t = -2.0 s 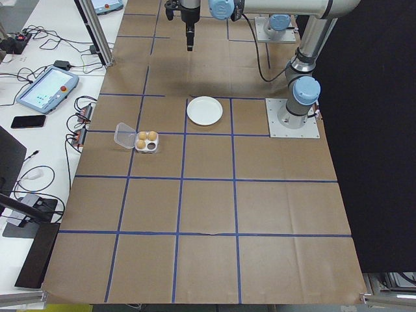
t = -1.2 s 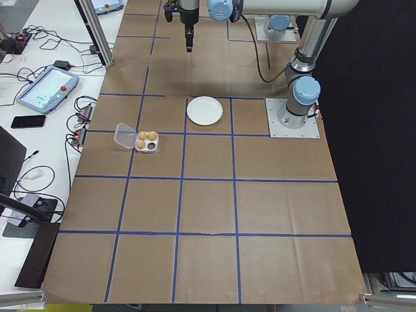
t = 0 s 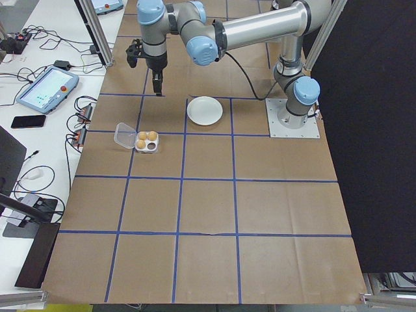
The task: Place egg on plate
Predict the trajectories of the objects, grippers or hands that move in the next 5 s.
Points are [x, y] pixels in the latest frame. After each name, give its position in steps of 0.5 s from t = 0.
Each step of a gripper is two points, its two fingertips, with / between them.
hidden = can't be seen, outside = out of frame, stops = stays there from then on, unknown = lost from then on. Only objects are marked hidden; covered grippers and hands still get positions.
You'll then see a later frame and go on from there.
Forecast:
brown egg: [152, 136] [152, 136] [152, 136] [152, 136] [152, 136] [152, 136] [152, 136] [152, 136] [152, 132] [153, 124] [167, 106]
robot's left gripper: [159, 96]/[160, 80] [149, 114]/[153, 98] [147, 130]/[150, 114] [150, 141]/[153, 126] [152, 143]/[155, 128] [151, 144]/[153, 130] [152, 142]/[154, 134] [152, 141]/[153, 135] [152, 137]/[152, 137] [152, 128]/[152, 128] [165, 108]/[165, 108]

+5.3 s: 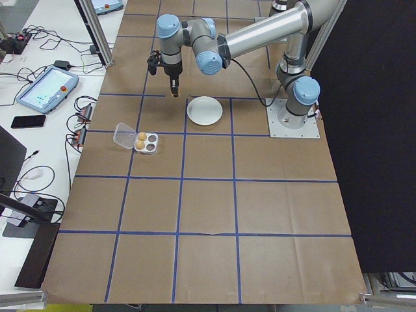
brown egg: [176, 93] [193, 97] [195, 99] [197, 102] [200, 103] [205, 101] [207, 101] stops
robot's left gripper: [177, 93]/[177, 93] [194, 97]/[194, 97] [200, 110]/[200, 101] [200, 111]/[200, 98] [195, 103]/[195, 90] [181, 101]/[181, 87] [155, 120]/[157, 105] [137, 131]/[147, 116] [133, 134]/[149, 123] [133, 139]/[151, 131] [133, 144]/[151, 137]

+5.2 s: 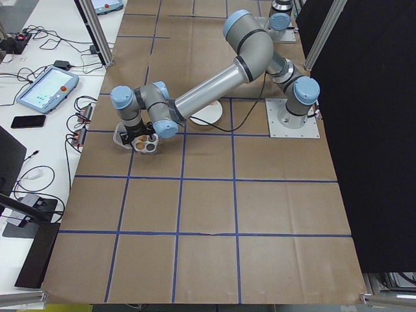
brown egg: [140, 144] [140, 144] [140, 144] [140, 144] [141, 143] [139, 138] [138, 133] [165, 113] [188, 98] [193, 101] [197, 105]
robot's left gripper: [133, 146]/[151, 139] [133, 147]/[151, 141] [134, 148]/[149, 142] [136, 147]/[147, 143] [137, 147]/[145, 144] [135, 143]/[142, 141] [137, 130]/[144, 128] [161, 111]/[167, 107] [189, 100]/[192, 95] [200, 107]/[201, 102] [203, 112]/[204, 99]

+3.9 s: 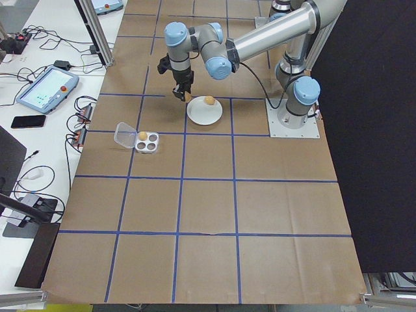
brown egg: [187, 97] [192, 100] [196, 104] [200, 107] [197, 106] [194, 106] [192, 105] [192, 105] hidden hidden hidden
robot's left gripper: [184, 101]/[188, 96] [199, 105]/[200, 100] [203, 112]/[204, 100] [201, 111]/[202, 98] [192, 103]/[193, 89] [174, 102]/[175, 88] [141, 118]/[143, 102] [131, 131]/[135, 115] [139, 140]/[142, 125] [142, 146]/[145, 131] [142, 147]/[145, 133]

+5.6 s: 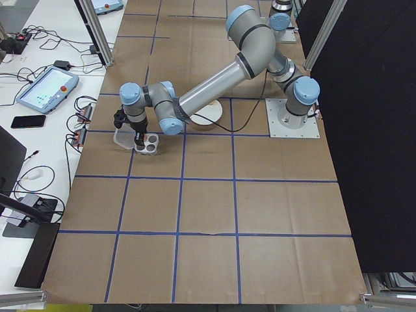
brown egg: [142, 138] [141, 133] [140, 129] [156, 116] [179, 100] [195, 94] [199, 102] [203, 111] [204, 116] [203, 118] [202, 119]
robot's left gripper: [143, 144]/[144, 136] [143, 141]/[144, 137] [142, 135]/[143, 131] [153, 116]/[153, 112] [180, 94]/[180, 91] [202, 97]/[201, 93] [205, 109]/[204, 105] [205, 115]/[203, 102] [200, 110]/[198, 97] [196, 90]/[194, 76] [195, 69]/[191, 55]

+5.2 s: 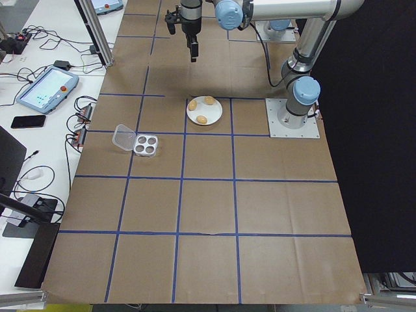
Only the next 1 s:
robot's left gripper: [194, 63]/[190, 50] [194, 51]/[191, 39] [195, 51]/[192, 38]

